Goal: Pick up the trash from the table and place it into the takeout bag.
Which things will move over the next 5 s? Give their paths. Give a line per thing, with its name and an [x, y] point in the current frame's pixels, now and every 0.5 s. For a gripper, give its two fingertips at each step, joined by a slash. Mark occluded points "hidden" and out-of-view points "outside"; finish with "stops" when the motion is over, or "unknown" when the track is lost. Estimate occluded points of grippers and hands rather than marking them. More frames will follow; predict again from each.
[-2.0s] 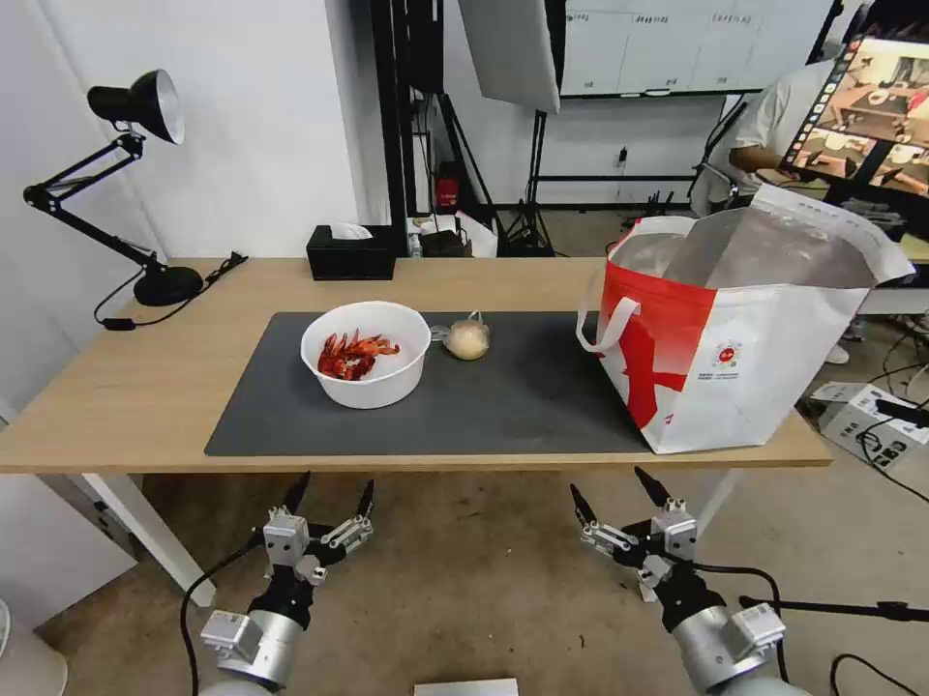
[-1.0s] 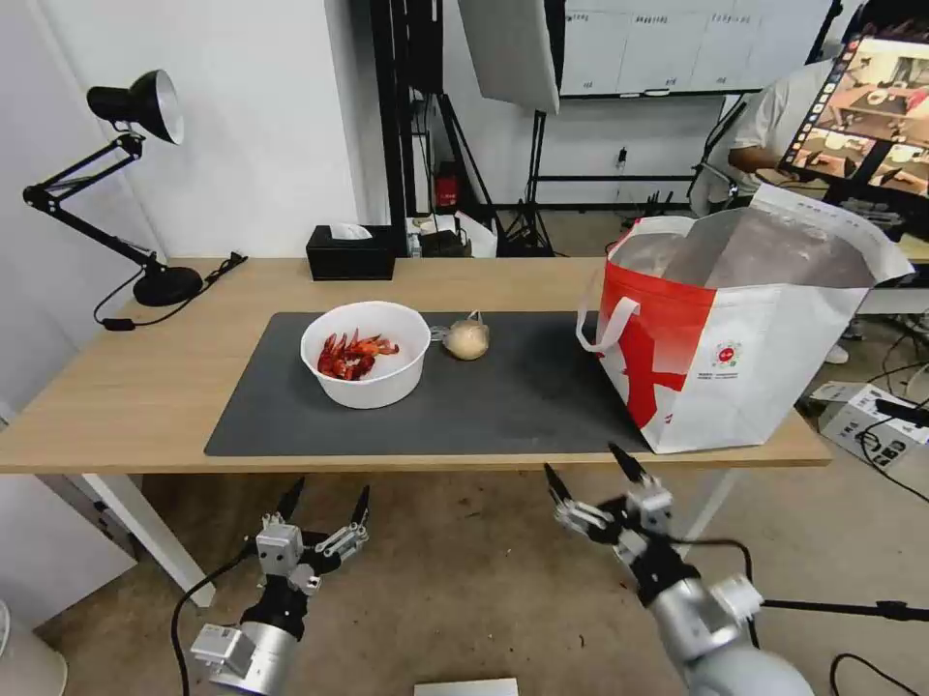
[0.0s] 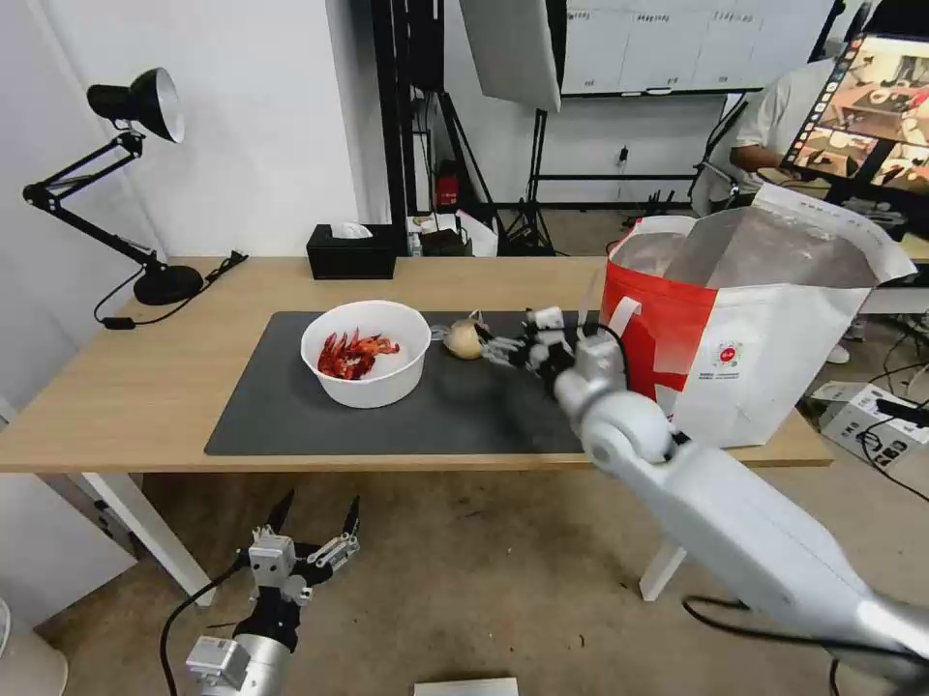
bun in clear plastic bag: [466, 338] [466, 338] [466, 338] [456, 336] [456, 336] [523, 286] [590, 236] [649, 198] [679, 206] [708, 215] [717, 229]
robot's left gripper: [291, 495]/[359, 500] [286, 502]/[352, 506] [284, 504]/[351, 507] [284, 504]/[350, 506] [282, 502]/[349, 505] [288, 505]/[355, 507] [284, 504]/[352, 507] [298, 501]/[366, 506] [308, 497]/[376, 504] stops
robot's right gripper: [527, 310]/[475, 326] [496, 306]/[448, 319] [488, 309]/[443, 322] [476, 330]/[432, 344] [473, 341]/[445, 350] [483, 325]/[477, 327] [517, 265]/[512, 266] [691, 181]/[684, 183] [742, 220]/[735, 221] [741, 221]/[719, 224] [764, 216]/[695, 226]

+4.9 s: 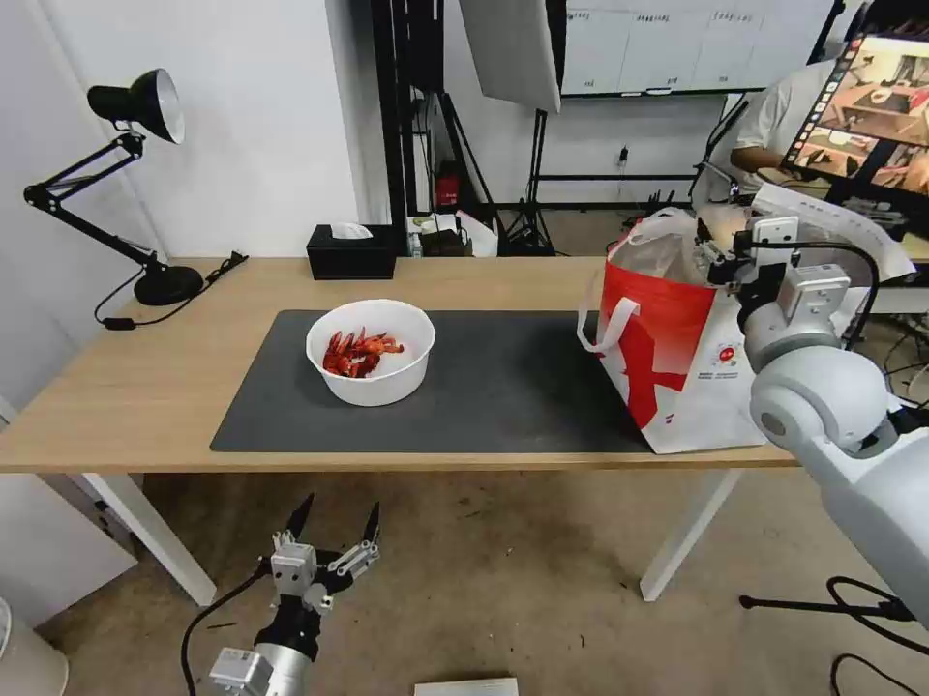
robot's left gripper: [311, 499]/[379, 506] [306, 496]/[376, 504] [306, 496]/[376, 503] [305, 491]/[376, 497] [294, 488]/[364, 495] [302, 498]/[372, 506] [308, 502]/[377, 510] [311, 503]/[380, 511] [310, 503]/[380, 512] [310, 503]/[380, 511] [254, 424]/[325, 428]
robot's right gripper: [759, 215]/[702, 223] [774, 219]/[687, 232] [774, 218]/[687, 229] [714, 244]/[649, 242] [672, 356]/[612, 367] [678, 443]/[613, 459] [666, 474]/[602, 488] [667, 485]/[603, 498] [676, 477]/[609, 489] stops

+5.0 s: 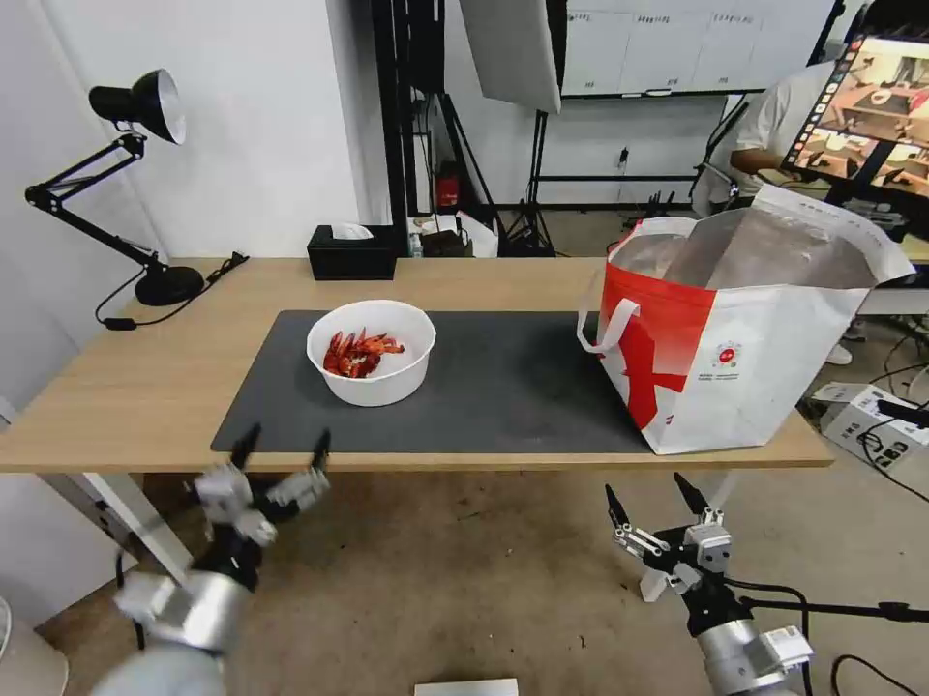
white bowl of crayfish shells: [370, 352] [370, 352] [370, 352] [370, 352] [370, 352] [369, 351] [366, 347] [366, 342] [367, 347] [394, 301] [529, 173]
robot's left gripper: [254, 424]/[325, 428] [237, 344]/[301, 350] [250, 325]/[302, 318] [290, 337]/[333, 324] [297, 338]/[344, 329] [303, 342]/[351, 334] [308, 346]/[332, 343] [322, 346]/[322, 346] [323, 346]/[323, 346] [338, 300]/[338, 300] [472, 142]/[472, 142]

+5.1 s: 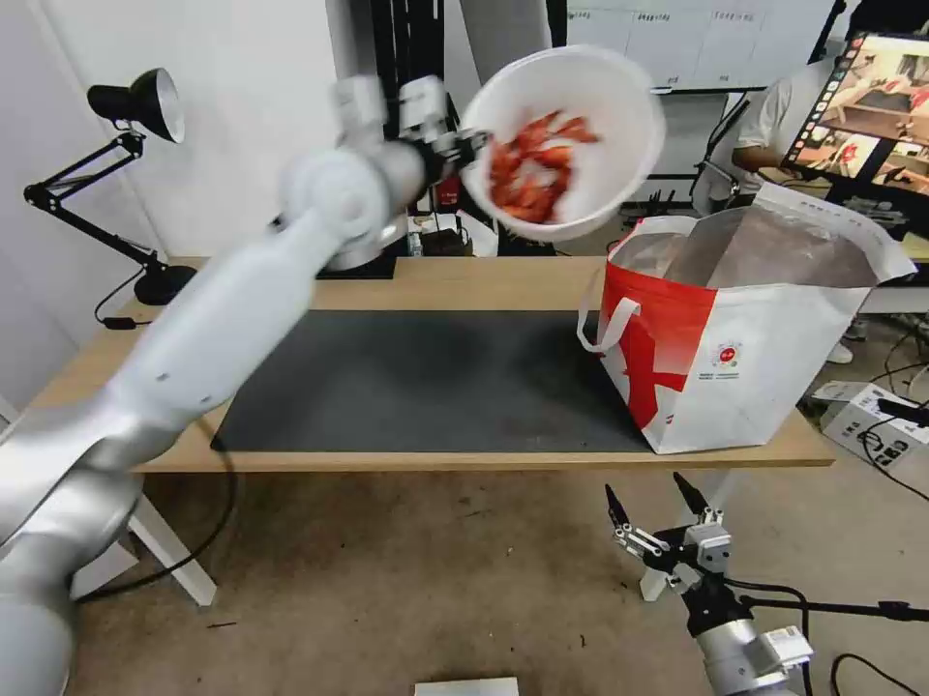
white bowl of crayfish shells: [562, 144] [714, 154] [721, 186] [726, 225] [720, 289] hidden hidden hidden hidden hidden hidden
robot's left gripper: [503, 127]/[503, 127] [632, 138]/[632, 138] [639, 162]/[639, 162] [671, 179]/[673, 180] [673, 190]/[713, 206] [605, 184]/[673, 210] [386, 229]/[449, 244] [230, 320]/[302, 329] [210, 429]/[285, 430] [226, 472]/[297, 471] [235, 479]/[305, 477]

